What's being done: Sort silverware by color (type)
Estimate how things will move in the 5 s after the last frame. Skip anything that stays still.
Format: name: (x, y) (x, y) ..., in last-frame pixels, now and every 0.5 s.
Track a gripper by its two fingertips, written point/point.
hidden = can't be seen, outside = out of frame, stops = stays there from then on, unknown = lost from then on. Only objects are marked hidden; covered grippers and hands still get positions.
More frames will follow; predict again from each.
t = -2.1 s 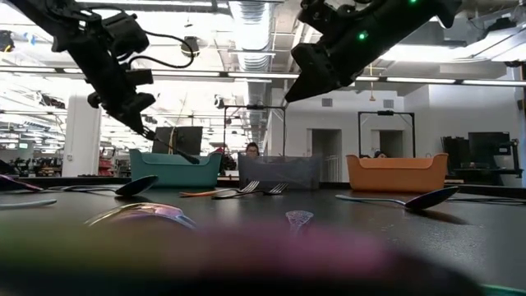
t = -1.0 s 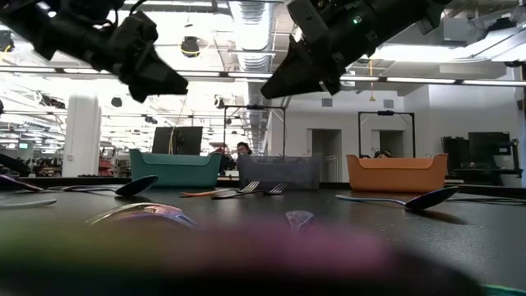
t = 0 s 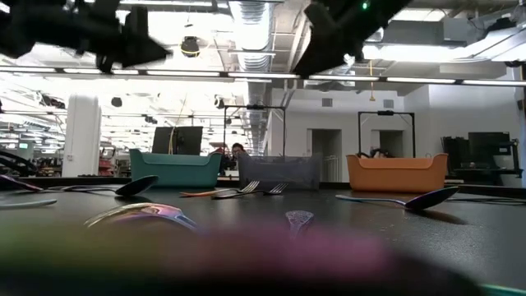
iridescent spoon: (407, 200) (407, 200) (407, 200) (407, 200) (400, 200) (393, 200) (400, 199) (406, 198) stops
left gripper: (167, 58)/(171, 53) (181, 69)/(186, 62) (195, 79)/(201, 71) (210, 90)/(215, 81) (215, 104)/(220, 95) (220, 119)/(224, 109) (221, 125)/(225, 115) (220, 124)/(225, 116) (219, 127)/(224, 119) (217, 130)/(223, 123) (215, 134)/(221, 127)
right gripper: (302, 78)/(294, 72) (321, 96)/(314, 91) (340, 114)/(334, 110) (358, 132)/(353, 129) (362, 161)/(356, 158) (367, 191)/(359, 187) (367, 193)/(359, 188) (378, 186)/(366, 182) (394, 188)/(374, 185) (398, 190)/(375, 188) (396, 189)/(375, 189)

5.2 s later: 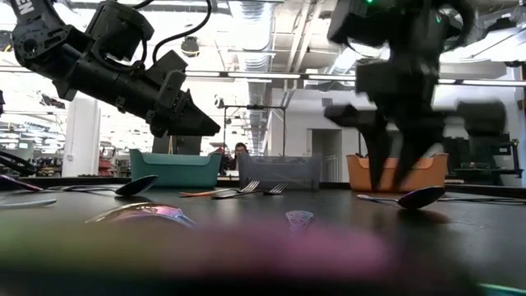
iridescent spoon: (408, 198) (395, 198) (382, 197) (371, 176) (361, 140) (351, 103) (365, 112) (384, 132) (390, 144) (391, 149) hidden
left gripper: (215, 135)/(220, 128) (213, 138)/(219, 131) (212, 140)/(218, 134) (211, 141)/(217, 135) (212, 141)/(217, 134) (212, 141)/(218, 134) (209, 146)/(215, 139) (205, 151)/(211, 145) (205, 152)/(210, 146) (203, 153)/(209, 148) (200, 158)/(205, 153)
right gripper: (395, 189)/(375, 190) (390, 196)/(374, 196) (385, 203)/(374, 202) (374, 182)/(366, 180) (359, 142)/(353, 139) (344, 102)/(340, 99) (356, 111)/(350, 106) (375, 132)/(367, 126) (382, 142)/(373, 136) (380, 147)/(372, 141) (371, 150)/(363, 144)

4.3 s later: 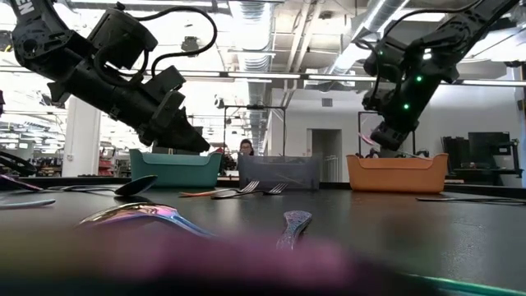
orange-handled fork: (220, 191) (220, 191) (220, 191) (220, 191) (220, 191) (220, 191) (220, 191) (220, 191) (220, 191) (219, 191) (224, 180)
left gripper: (205, 151)/(210, 146) (201, 156)/(207, 151) (198, 161)/(203, 156) (195, 165)/(201, 161) (198, 160)/(204, 155) (205, 151)/(210, 147) (213, 136)/(219, 131) (216, 137)/(223, 132) (230, 174)/(237, 168) (232, 192)/(239, 187) (238, 183)/(243, 179)
right gripper: (384, 146)/(376, 140) (374, 149)/(367, 143) (365, 151)/(358, 146) (358, 150)/(352, 146) (341, 146)/(334, 141) (293, 152)/(285, 144) (283, 144)/(275, 136) (326, 125)/(320, 120) (346, 137)/(339, 132) (346, 145)/(339, 139) (341, 124)/(335, 118)

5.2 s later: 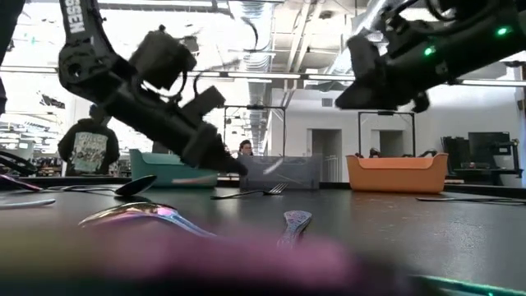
orange-handled fork: (228, 173) (241, 138) (254, 103) (249, 112) (248, 116) (284, 125) (296, 86) (301, 62) (293, 82) (268, 138) (286, 153)
left gripper: (243, 175)/(247, 171) (257, 137)/(260, 133) (271, 100)/(274, 94) (269, 109)/(271, 104) (265, 115)/(268, 109) (256, 127)/(260, 122) (275, 92)/(279, 81) (275, 92)/(279, 81) (277, 89)/(279, 73) (276, 94)/(279, 80) (280, 111)/(284, 98)
right gripper: (341, 109)/(335, 103) (320, 104)/(315, 95) (298, 99)/(294, 88) (281, 110)/(272, 88) (285, 110)/(279, 99) (317, 114)/(313, 109) (333, 71)/(330, 64) (332, 51)/(328, 47) (323, 70)/(319, 65) (307, 108)/(304, 99) (315, 114)/(309, 104)

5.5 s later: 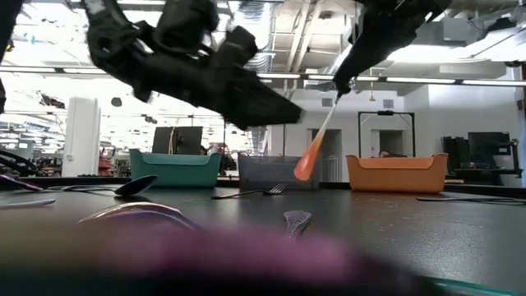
orange-handled fork: (319, 137) (305, 131) (292, 125) (259, 107) (227, 89) (231, 161) (227, 194) (225, 195) (229, 193) (294, 159) (270, 127)
left gripper: (297, 123)/(302, 110) (307, 132)/(311, 123) (317, 142)/(321, 136) (294, 97)/(296, 90) (270, 51)/(271, 44) (263, 26)/(262, 19) (265, 60)/(270, 52) (263, 88)/(269, 81) (263, 90)/(268, 81) (213, 102)/(216, 98) (205, 111)/(208, 105)
right gripper: (342, 94)/(334, 83) (331, 92)/(324, 81) (320, 90)/(313, 80) (313, 79)/(306, 69) (306, 69)/(298, 58) (264, 91)/(254, 79) (236, 167)/(225, 154) (209, 196)/(199, 189) (216, 200)/(210, 195) (276, 164)/(271, 161) (263, 130)/(257, 127)

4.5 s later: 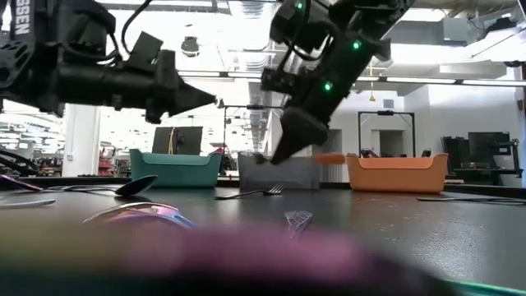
orange-handled fork: (294, 159) (270, 127) (276, 149) (281, 171) (284, 180) stops
left gripper: (213, 102)/(216, 98) (205, 111)/(208, 105) (205, 116)/(208, 109) (206, 121)/(209, 112) (209, 99)/(206, 84) (183, 82)/(182, 68) (149, 93)/(153, 87) (169, 110)/(174, 106) (185, 126)/(191, 122) (193, 140)/(198, 135) (201, 153)/(206, 148)
right gripper: (276, 164)/(271, 161) (263, 130)/(257, 127) (267, 137)/(260, 133) (271, 145)/(263, 140) (255, 136)/(248, 127) (287, 90)/(281, 81) (294, 108)/(288, 101) (281, 106)/(272, 102) (277, 119)/(265, 115) (286, 154)/(274, 149) (295, 189)/(282, 183)

